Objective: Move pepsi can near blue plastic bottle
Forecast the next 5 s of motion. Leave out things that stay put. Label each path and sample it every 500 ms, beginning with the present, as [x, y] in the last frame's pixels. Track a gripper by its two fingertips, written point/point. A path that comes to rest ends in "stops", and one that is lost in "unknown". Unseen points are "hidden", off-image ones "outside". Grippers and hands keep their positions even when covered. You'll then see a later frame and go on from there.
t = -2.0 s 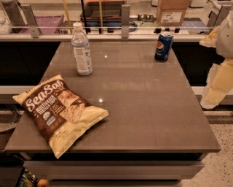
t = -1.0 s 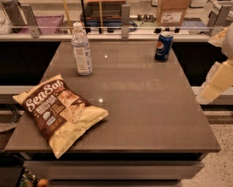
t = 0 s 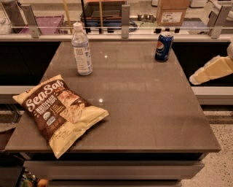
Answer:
white robot gripper with yellow fingers: [192, 80]/[229, 40] [189, 68]/[232, 34] [183, 61]/[227, 32] [175, 57]/[219, 32] [168, 54]/[207, 34] [167, 54]/[207, 34] [165, 50]/[205, 34] [160, 47]/[199, 32] [157, 45]/[193, 32] [154, 45]/[188, 33] [151, 46]/[182, 35]

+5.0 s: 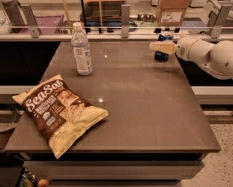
blue Pepsi can: [164, 47] [163, 47] [162, 47] [161, 47] [159, 46] [157, 45] [154, 42] [145, 40] [135, 42] [127, 46] [120, 55]
white robot gripper with yellow fingers: [151, 46]/[182, 35] [153, 44]/[175, 36] [155, 42]/[169, 37] [154, 42]/[168, 37] [153, 41]/[166, 37] [151, 40]/[164, 35] [147, 37]/[161, 31] [138, 36]/[152, 29] [128, 39]/[142, 30] [119, 43]/[134, 34] [112, 52]/[127, 43]

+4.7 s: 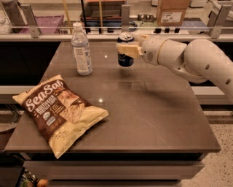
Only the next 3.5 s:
blue Pepsi can: [126, 49] [118, 58] [112, 61] [108, 61] [110, 62] stops
white robot gripper with yellow fingers: [118, 47]/[132, 37] [109, 55]/[124, 46] [102, 58]/[118, 49] [99, 58]/[114, 49] [101, 60]/[116, 51] stops

